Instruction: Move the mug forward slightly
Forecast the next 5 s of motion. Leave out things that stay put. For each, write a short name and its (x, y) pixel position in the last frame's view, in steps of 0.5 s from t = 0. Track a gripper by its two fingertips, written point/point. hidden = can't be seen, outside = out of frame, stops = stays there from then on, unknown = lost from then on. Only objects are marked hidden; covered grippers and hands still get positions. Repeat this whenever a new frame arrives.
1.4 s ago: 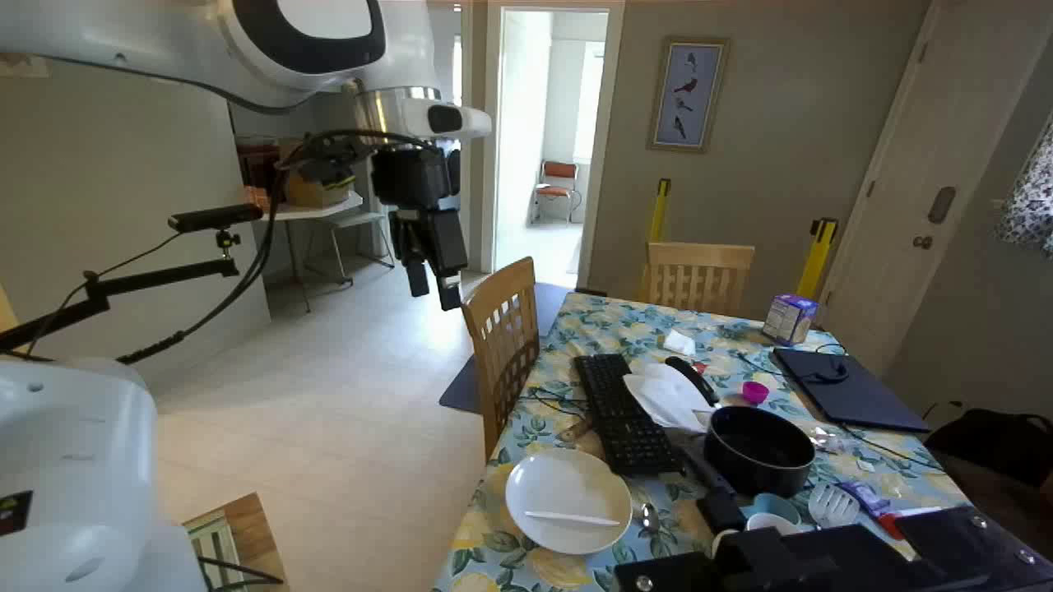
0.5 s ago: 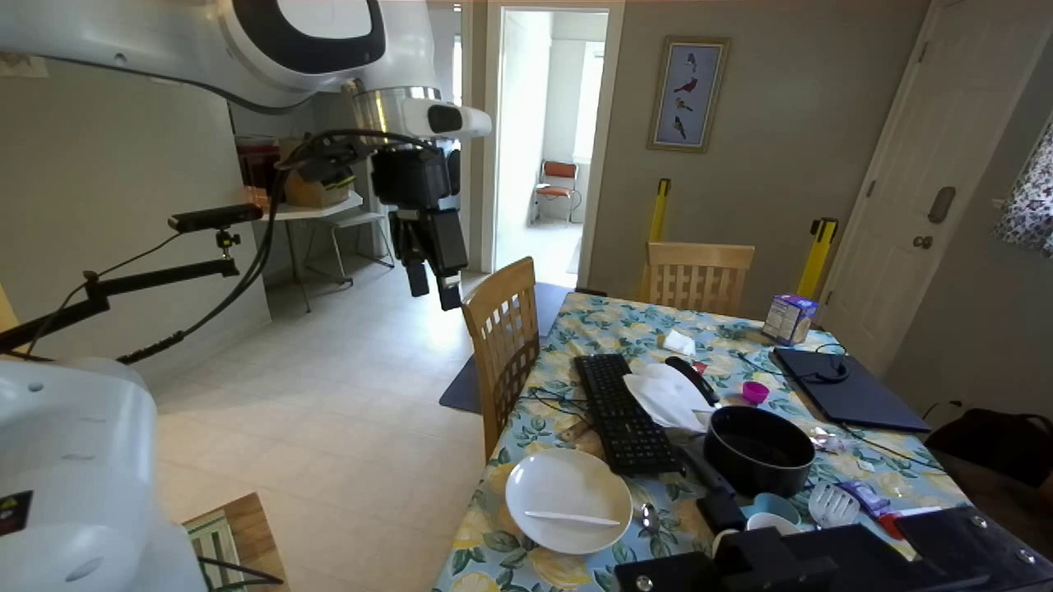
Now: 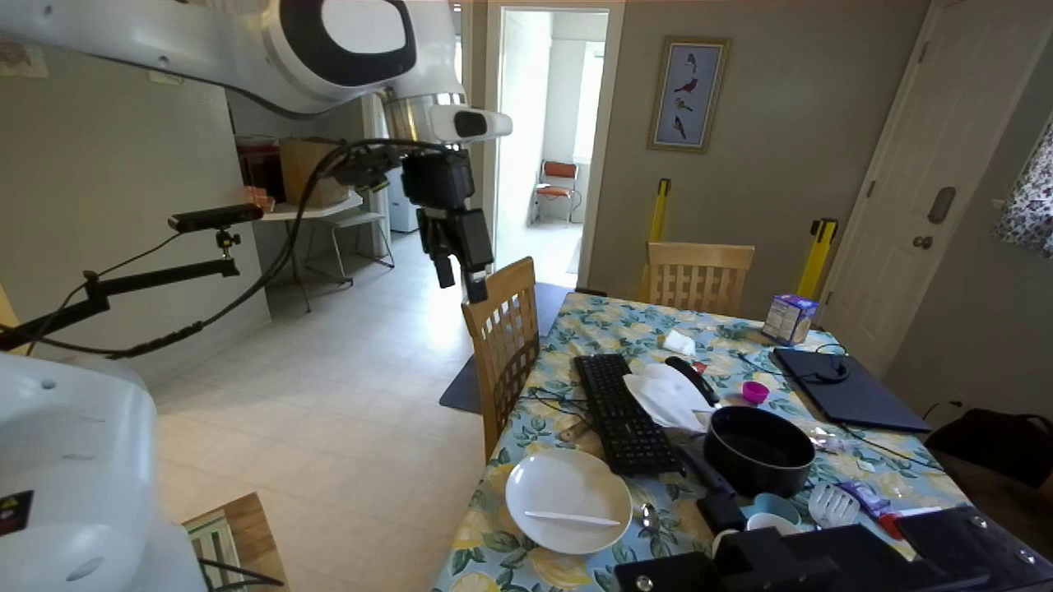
gripper: (482, 300)/(454, 287) (545, 313)/(531, 296) (598, 345)/(600, 321) (636, 386)/(641, 358) (630, 412)/(635, 382) (654, 445)/(661, 413) (667, 473)/(675, 439) (705, 509)/(701, 466) (709, 535)/(704, 489) (714, 534)/(708, 488) (719, 541)/(712, 495)

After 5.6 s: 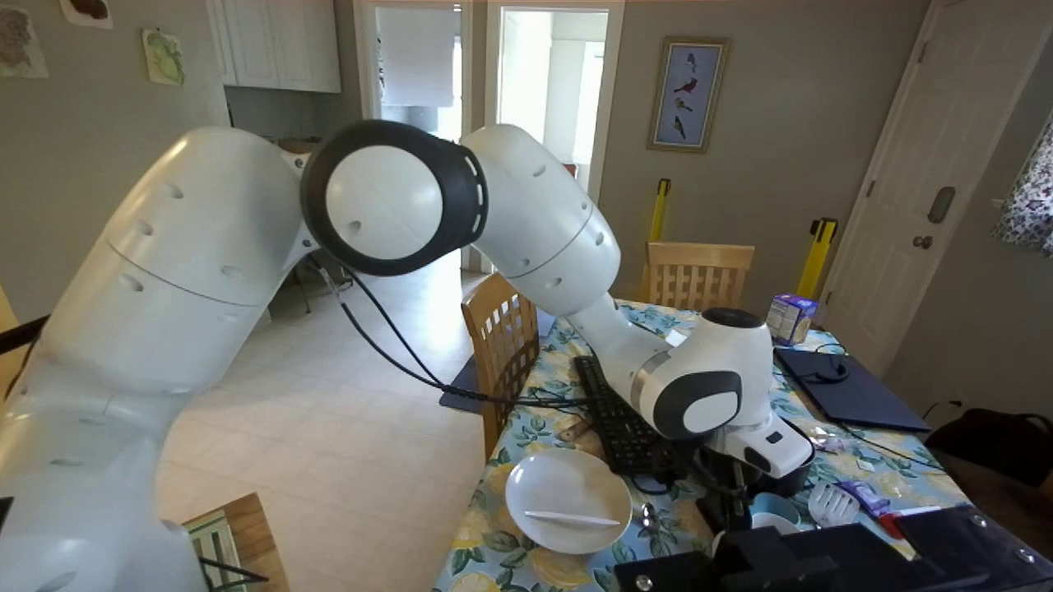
white mug: (762, 546) (762, 546) (762, 546) (763, 547) (762, 541) (732, 530) (702, 519) (664, 539) (652, 551) (642, 563) (636, 570)
gripper: (736, 549)/(729, 510) (742, 550)/(736, 520) (743, 553)/(739, 531) (743, 550)/(741, 539) (740, 541)/(738, 531) (729, 510)/(726, 499) (682, 514)/(676, 503) (636, 543)/(630, 531) (626, 555)/(620, 543) (618, 566)/(612, 553) (607, 590)/(602, 576)

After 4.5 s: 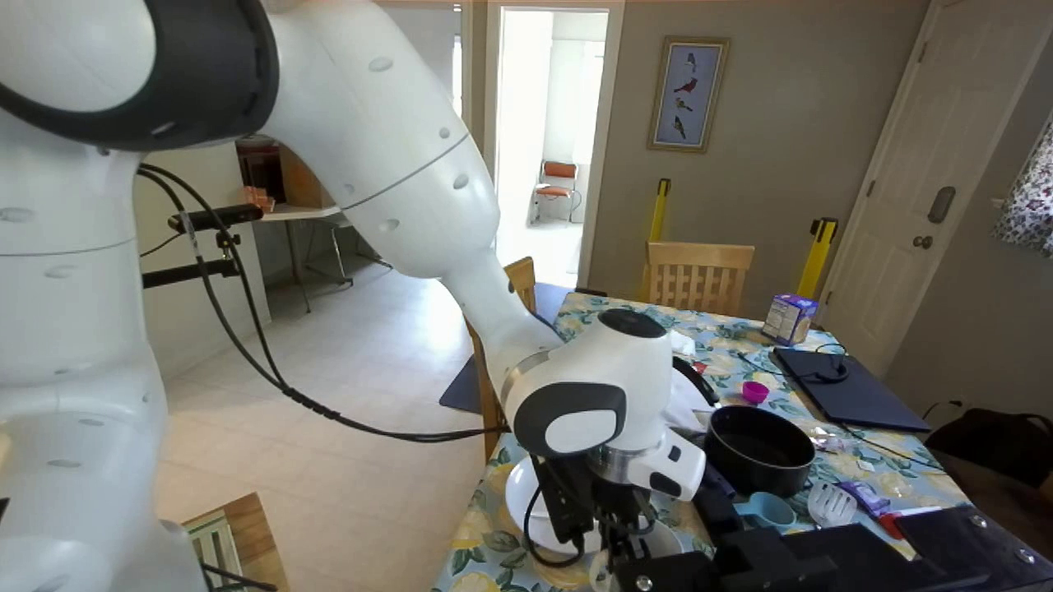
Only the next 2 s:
gripper: (617, 567)/(612, 555) (607, 590)/(602, 576) outside/(592, 579) outside/(546, 551) (530, 551)/(532, 492)

